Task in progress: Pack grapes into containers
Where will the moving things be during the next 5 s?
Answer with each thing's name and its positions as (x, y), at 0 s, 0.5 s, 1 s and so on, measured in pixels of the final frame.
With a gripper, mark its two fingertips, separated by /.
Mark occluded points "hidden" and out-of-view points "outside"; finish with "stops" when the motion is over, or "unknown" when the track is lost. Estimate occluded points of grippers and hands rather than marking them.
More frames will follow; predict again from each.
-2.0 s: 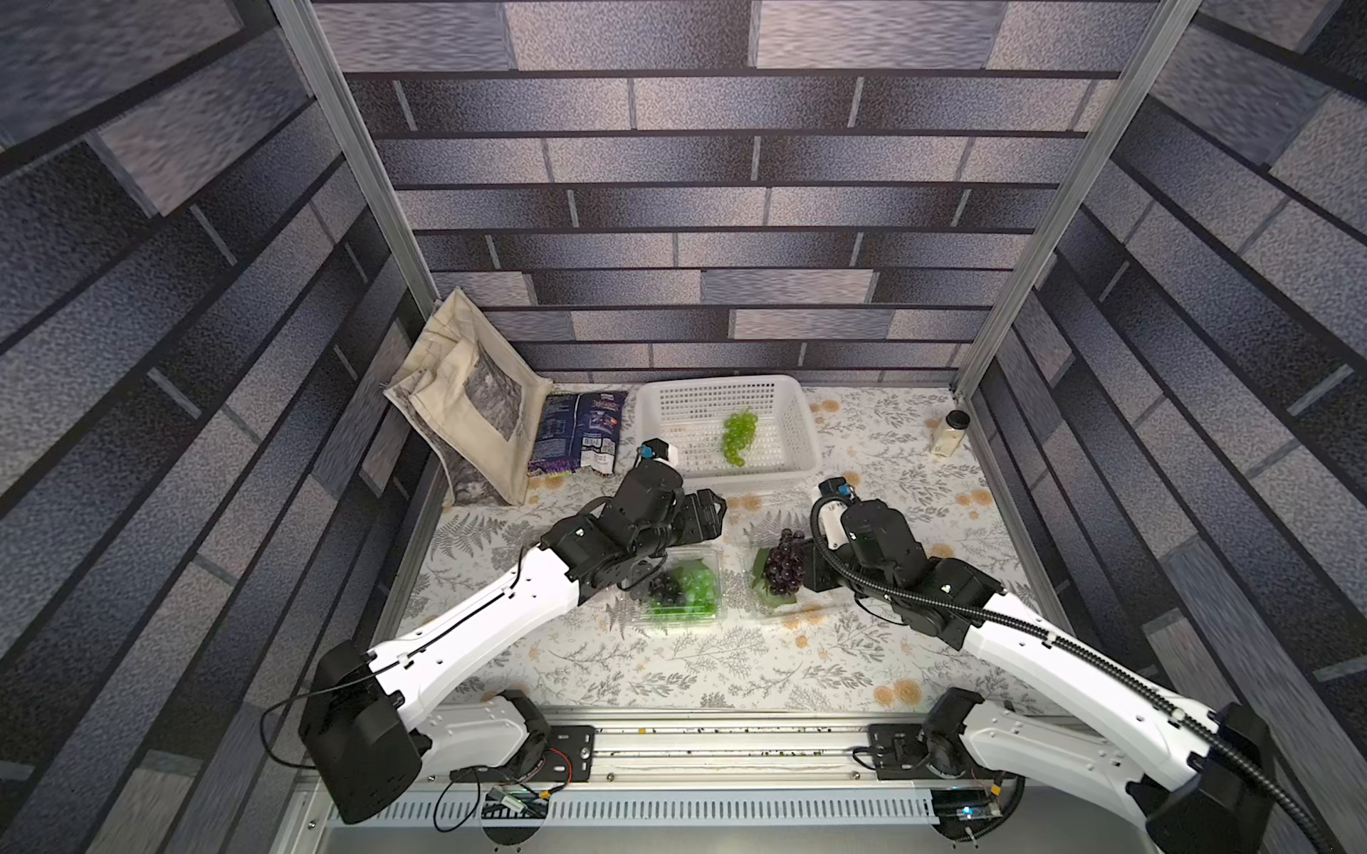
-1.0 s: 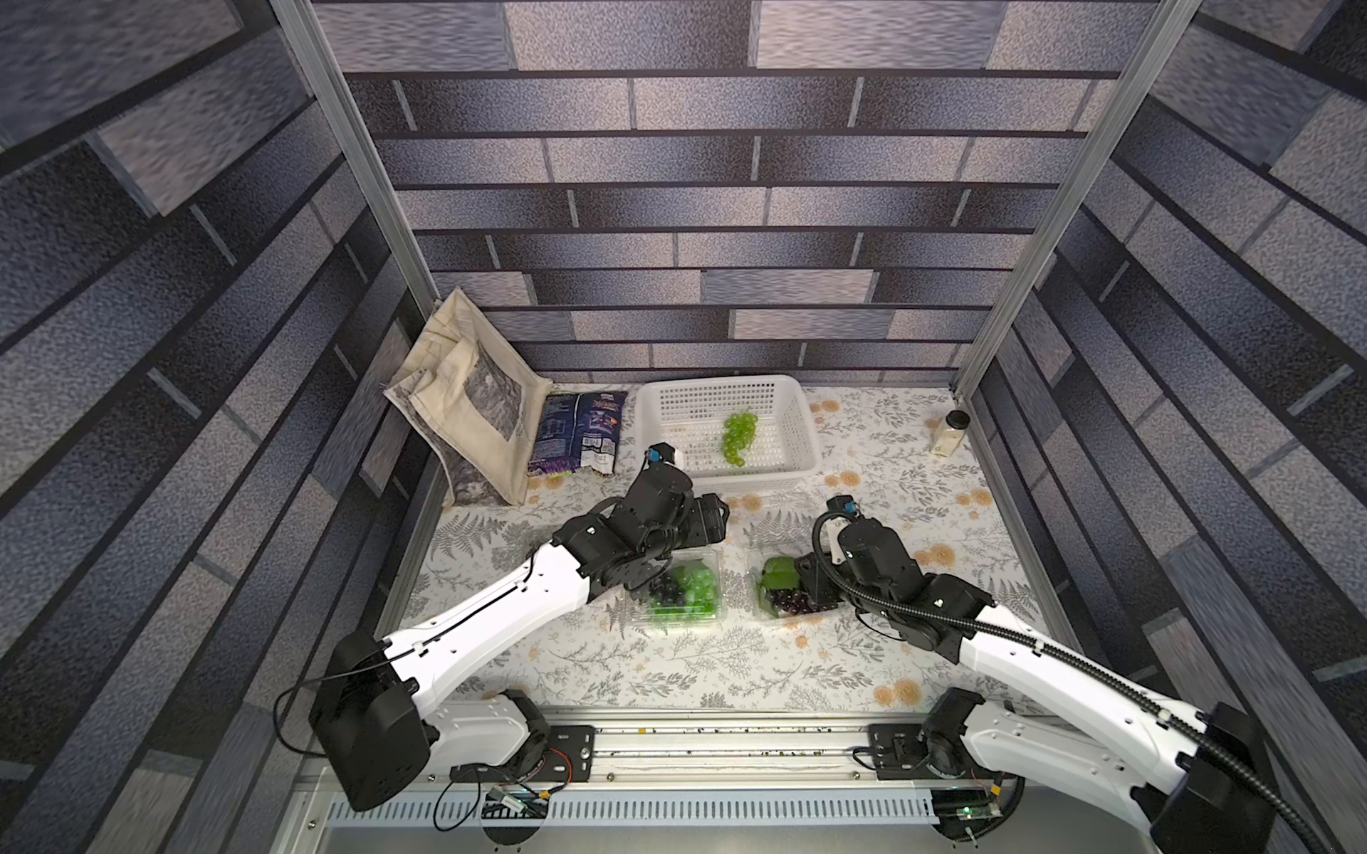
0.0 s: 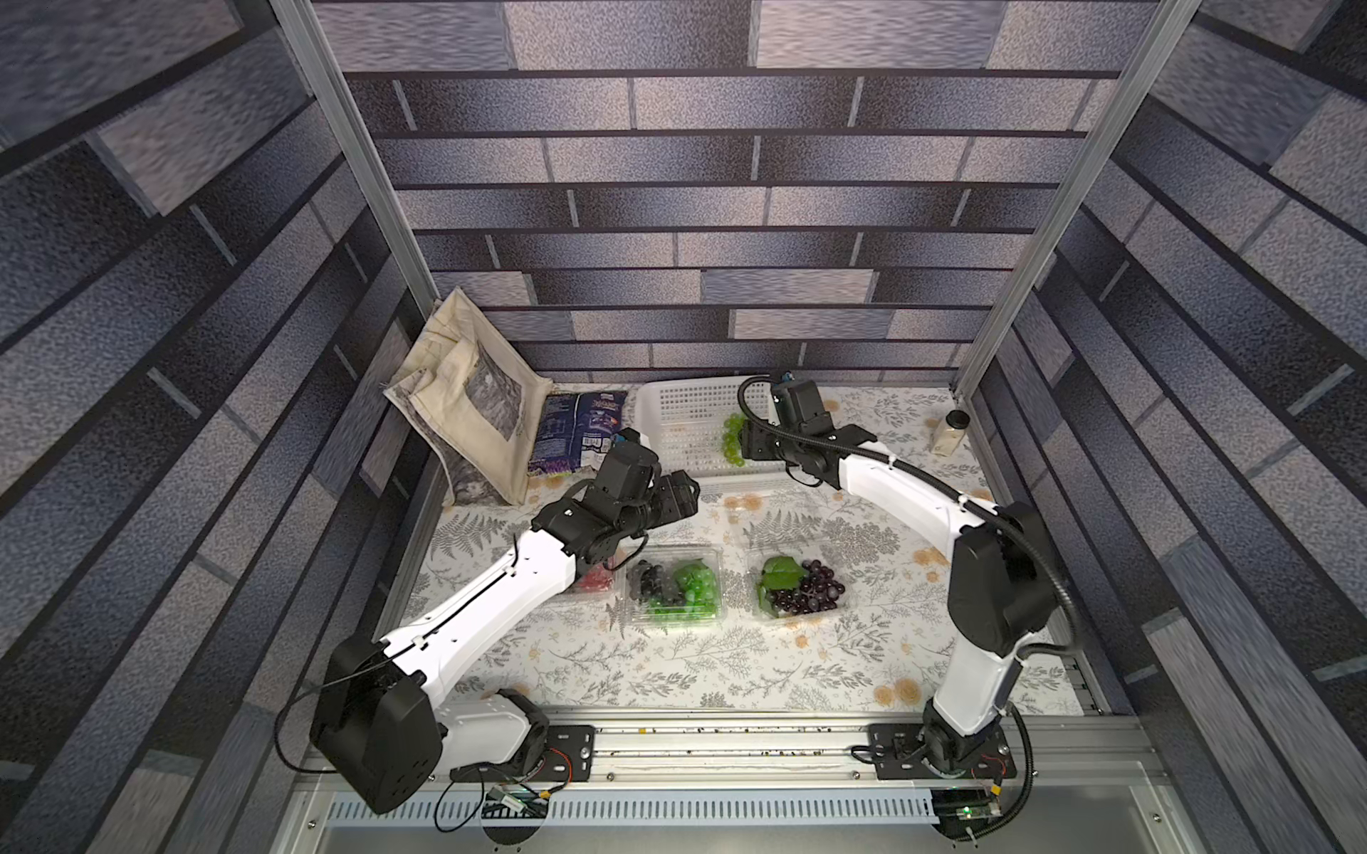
green grape bunch: (739, 438) (739, 440) (737, 440) (737, 441) (735, 441) (739, 409) (762, 429) (782, 519) (798, 559) (798, 570) (797, 574)
robot's left gripper: (659, 503)/(699, 489) (657, 502)/(697, 486) (653, 499)/(693, 481) (654, 498)/(694, 480) (655, 497)/(694, 479) (652, 496)/(692, 479) (657, 502)/(697, 486) (677, 519)/(721, 510) stops
robot's right gripper: (739, 436)/(770, 435) (729, 426)/(756, 427) (733, 428)/(754, 428) (731, 433)/(750, 434) (740, 438)/(741, 438) (746, 401)/(747, 401) (772, 414)/(773, 415) (796, 520)/(797, 520) (811, 554)/(812, 555) (801, 570)/(802, 571) (796, 568)/(808, 572)

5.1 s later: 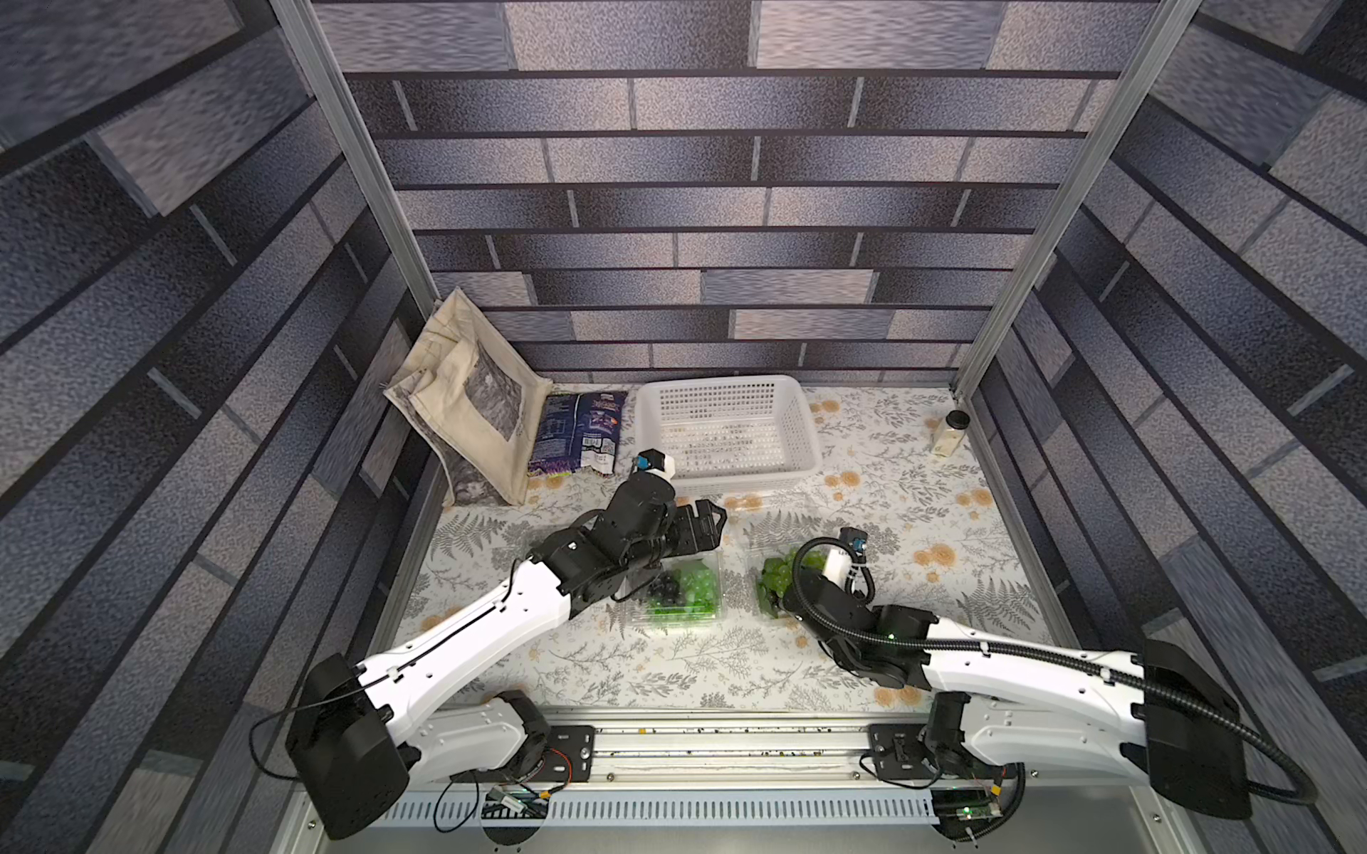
robot's left gripper: (680, 524)/(726, 516) (718, 555)/(763, 553) (741, 576)/(786, 572) (727, 582)/(770, 569) (720, 574)/(764, 560) (729, 551)/(772, 537) (734, 541)/(776, 525) (739, 538)/(781, 522) (744, 546)/(788, 533) (747, 552)/(792, 540) (753, 551)/(799, 540)
robot's right gripper: (796, 567)/(809, 571) (812, 527)/(820, 529) (817, 541)/(817, 541) (799, 559)/(799, 559) (819, 569)/(819, 569) (829, 517)/(855, 529) (817, 507)/(839, 520) (809, 505)/(828, 516) (813, 520)/(825, 528) (821, 524)/(833, 531) (823, 530)/(835, 537)

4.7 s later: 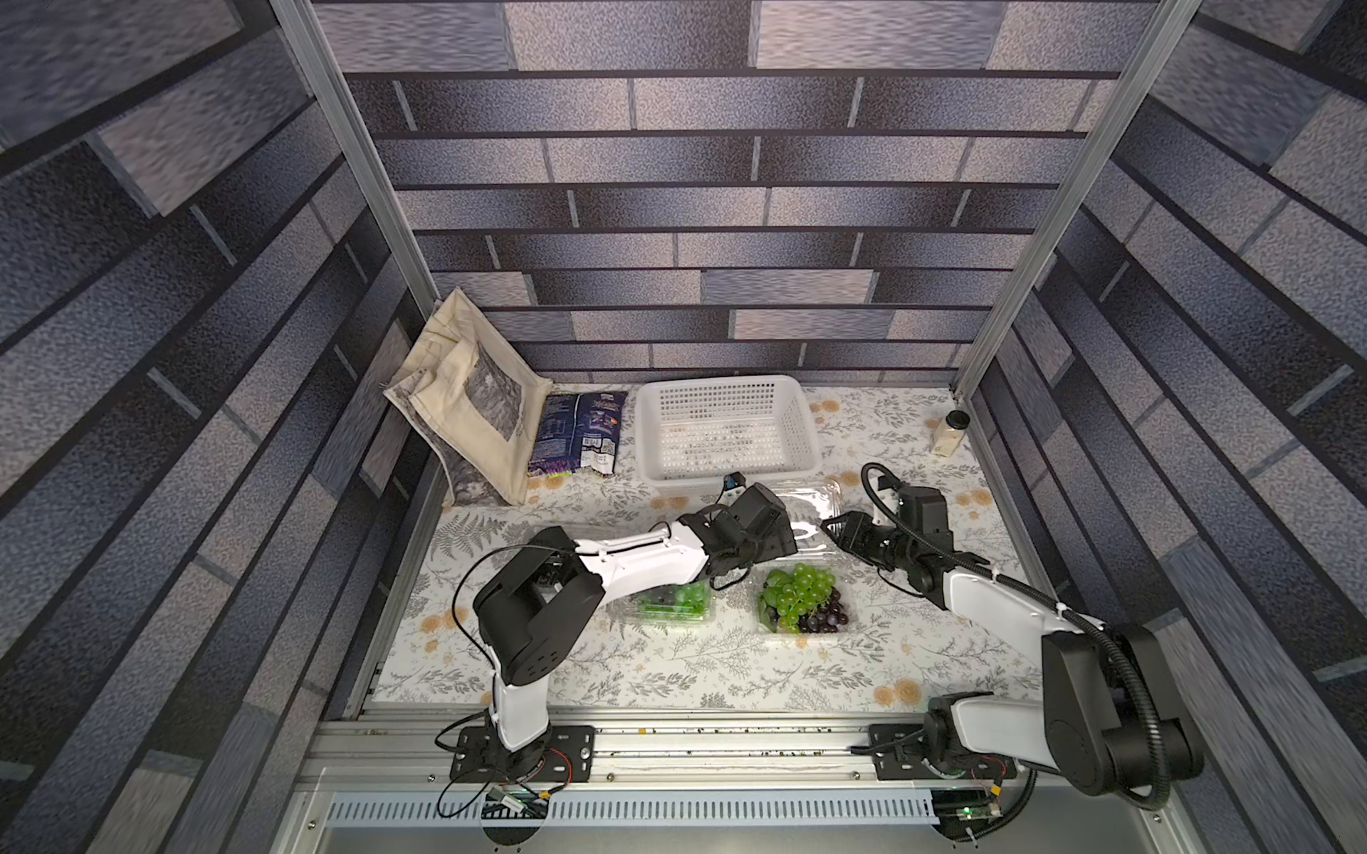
dark purple grape bunch: (812, 611) (810, 615) (803, 609) (799, 597) (794, 585) stops
green grape bunch: (799, 594) (799, 598) (791, 590) (786, 578) (781, 566) stops
robot's left gripper: (748, 548)/(793, 536) (750, 549)/(796, 538) (736, 529)/(780, 516) (736, 509)/(780, 496) (732, 488)/(778, 475) (731, 485)/(779, 472) (729, 490)/(775, 479) (717, 482)/(762, 470) (721, 484)/(766, 472) (727, 479)/(771, 468) (737, 491)/(782, 483)
robot's right gripper: (821, 525)/(833, 532) (823, 530)/(835, 538) (814, 503)/(825, 509) (809, 485)/(817, 490) (800, 471)/(813, 480) (795, 466)/(809, 476) (793, 469)/(807, 478) (791, 466)/(804, 475) (789, 460)/(800, 469) (789, 458)/(799, 466) (792, 483)/(802, 490)

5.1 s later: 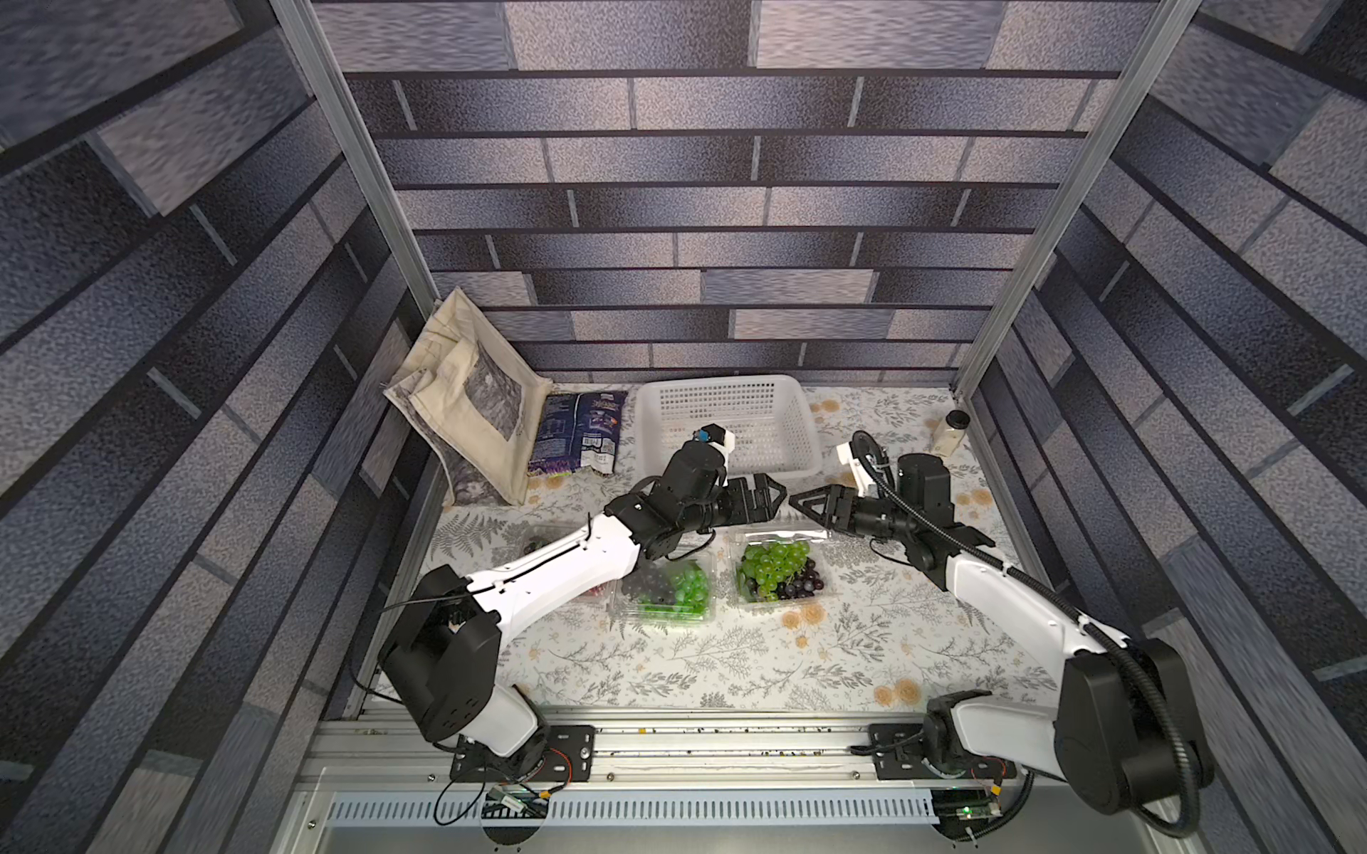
robot's left gripper: (739, 500)/(786, 493) (755, 539)/(801, 540) (761, 569)/(809, 575) (767, 568)/(815, 575) stops
robot's right gripper: (790, 501)/(802, 506) (808, 556)/(821, 560) (819, 574)/(832, 579) (832, 590)/(844, 597) (832, 593)/(843, 600) (831, 589)/(837, 593) stops

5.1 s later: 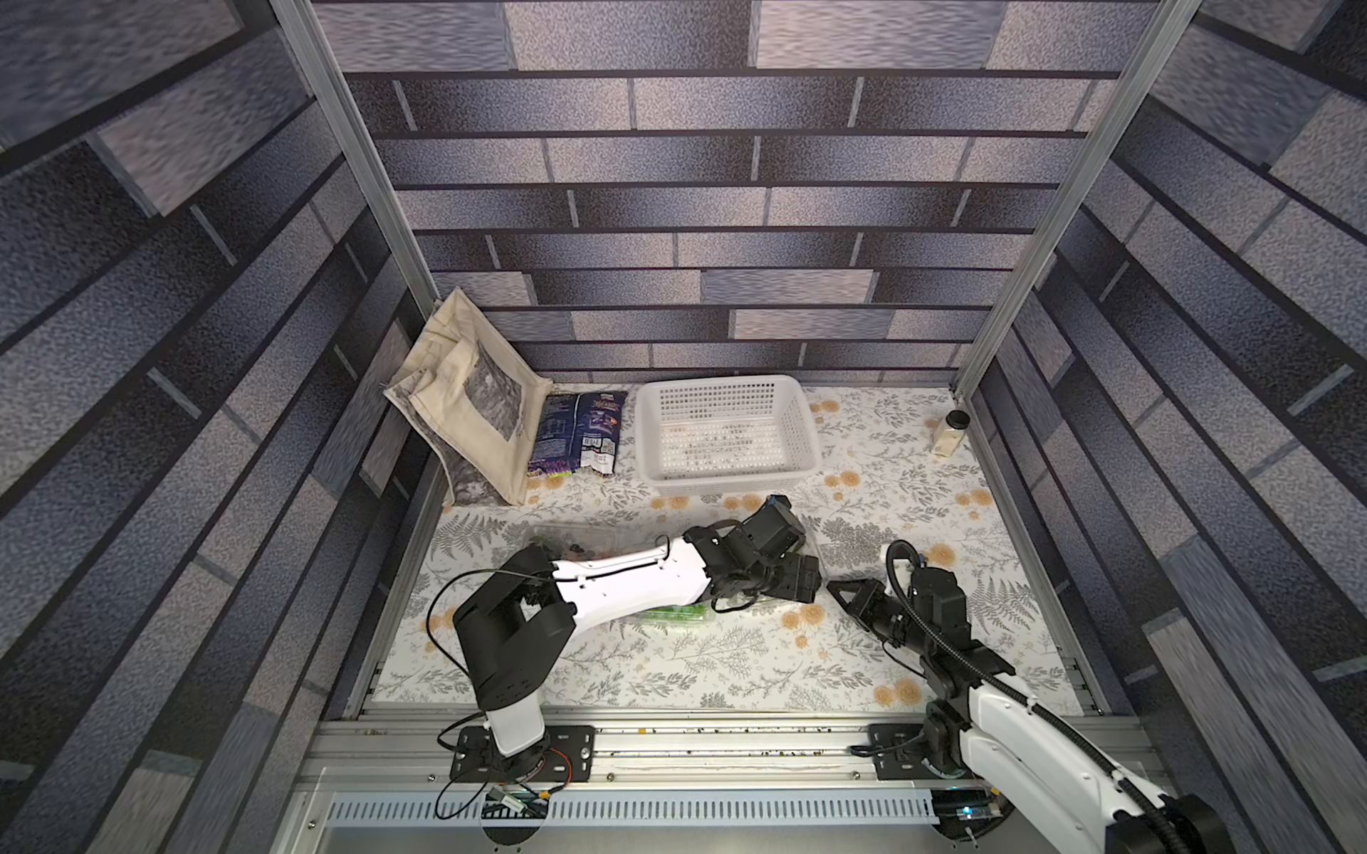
dark purple grape bunch: hidden hidden hidden (786, 576) (810, 570) (826, 569) stops
green grape bunch: hidden hidden hidden (775, 557) (798, 552) stops
clear plastic clamshell container: (784, 566) (784, 566) (783, 566) (780, 564) (802, 557) (819, 557) stops
robot's left gripper: (771, 575)/(819, 583) (773, 574)/(821, 582) (759, 566)/(808, 572) (723, 569)/(774, 569) (740, 564)/(790, 564) (767, 542)/(814, 541) (741, 554)/(784, 551) (744, 578)/(770, 573) (752, 567)/(771, 560) stops
robot's right gripper: (828, 587)/(830, 589) (827, 584)/(828, 585) (829, 571)/(841, 581) (820, 548)/(838, 560) (830, 544)/(850, 556) (841, 555)/(864, 566) (840, 551)/(845, 553) (823, 541)/(823, 541) stops

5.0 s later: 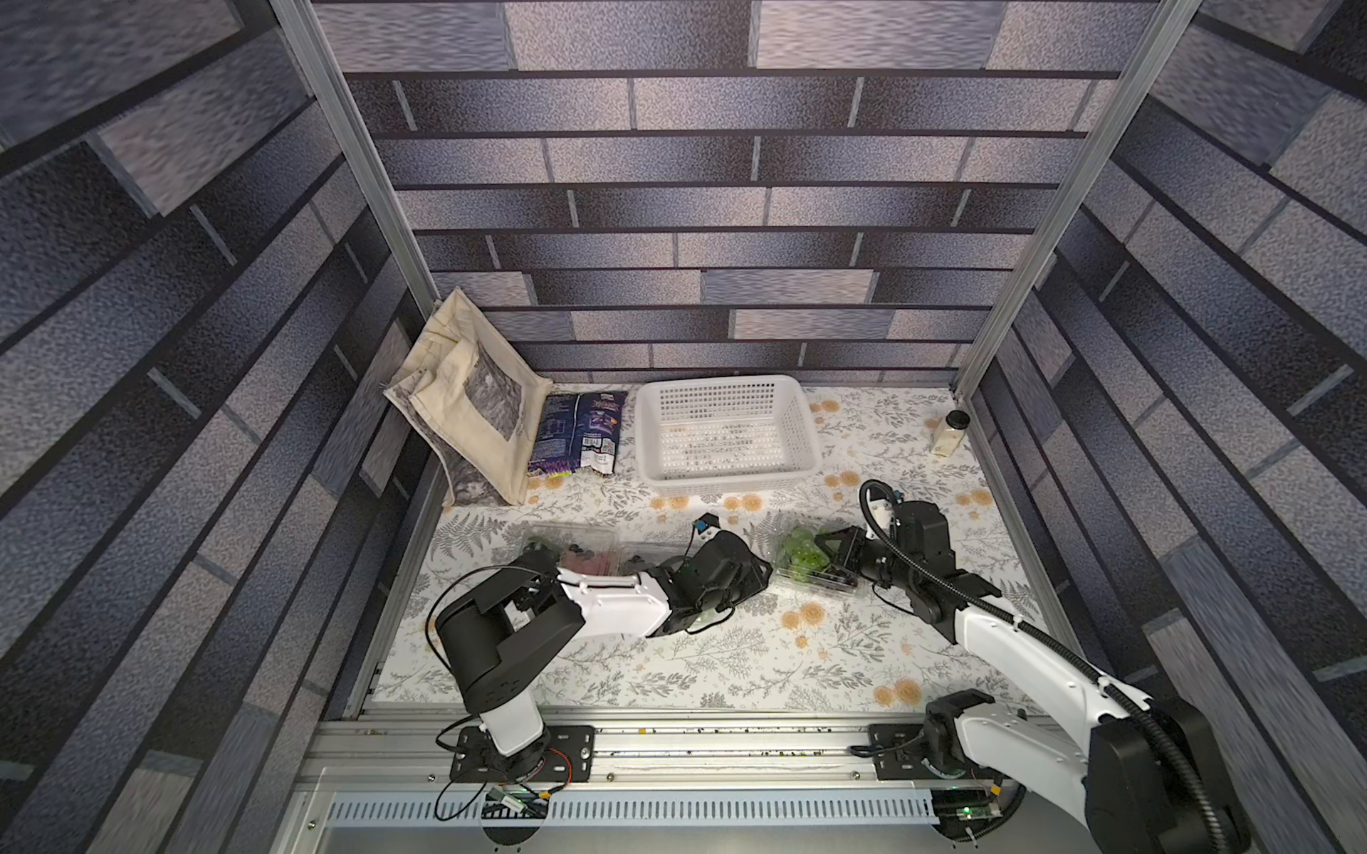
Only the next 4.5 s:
robot's left gripper: (757, 576)/(770, 568) (767, 568)/(777, 562) (774, 563)/(779, 559) (775, 560)/(779, 557) (776, 559)/(778, 557) (775, 560)/(778, 557) (767, 536)/(792, 525) (685, 560)/(720, 549) (611, 608)/(661, 589) (607, 613)/(657, 592)
robot's right gripper: (816, 539)/(816, 539) (816, 541)/(816, 541) (816, 544)/(816, 544) (816, 544)/(816, 544) (816, 545)/(816, 545) (816, 545)/(816, 545) (825, 526)/(825, 526) (850, 550)/(866, 555) (857, 553)/(891, 564) (851, 551)/(886, 565)

